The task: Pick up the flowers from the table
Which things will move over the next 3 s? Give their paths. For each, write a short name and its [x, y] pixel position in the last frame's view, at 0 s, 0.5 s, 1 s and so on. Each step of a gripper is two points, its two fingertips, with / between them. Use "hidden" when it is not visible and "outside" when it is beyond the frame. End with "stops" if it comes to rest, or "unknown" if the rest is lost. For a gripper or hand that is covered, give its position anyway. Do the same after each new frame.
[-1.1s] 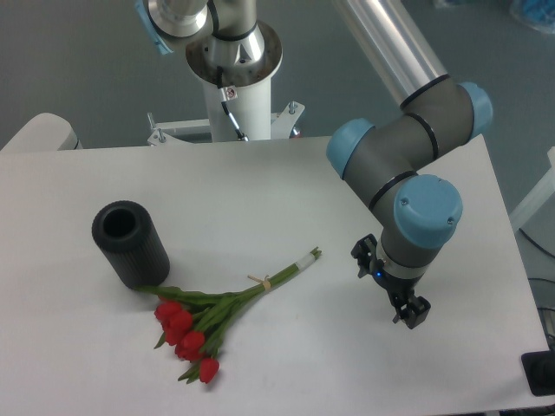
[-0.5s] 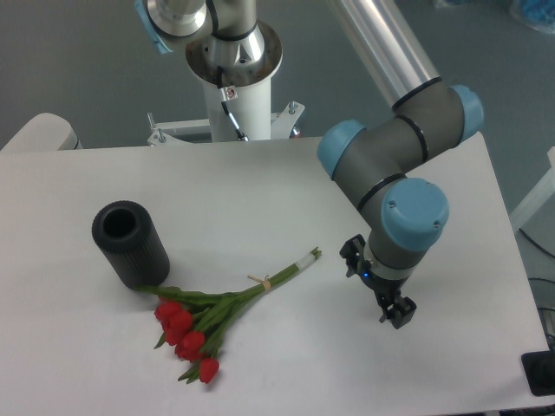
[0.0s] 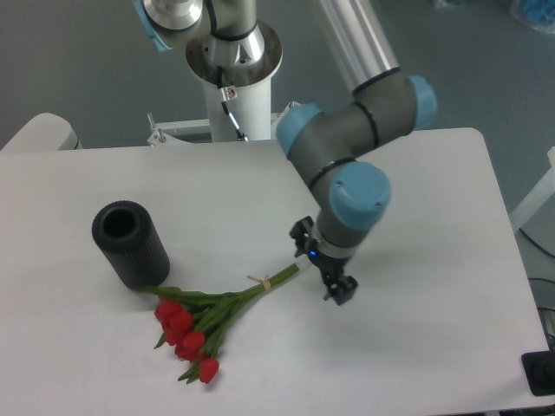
bunch of red tulips: [219, 313] [219, 313] [219, 313] [219, 313] [219, 313] [215, 314] [240, 315]
gripper: [329, 293]/[301, 254] [289, 297]/[261, 261] [276, 296]/[249, 260] [252, 311]/[222, 278] [242, 316]/[219, 293] [232, 305]/[232, 304] [260, 304]/[260, 304]

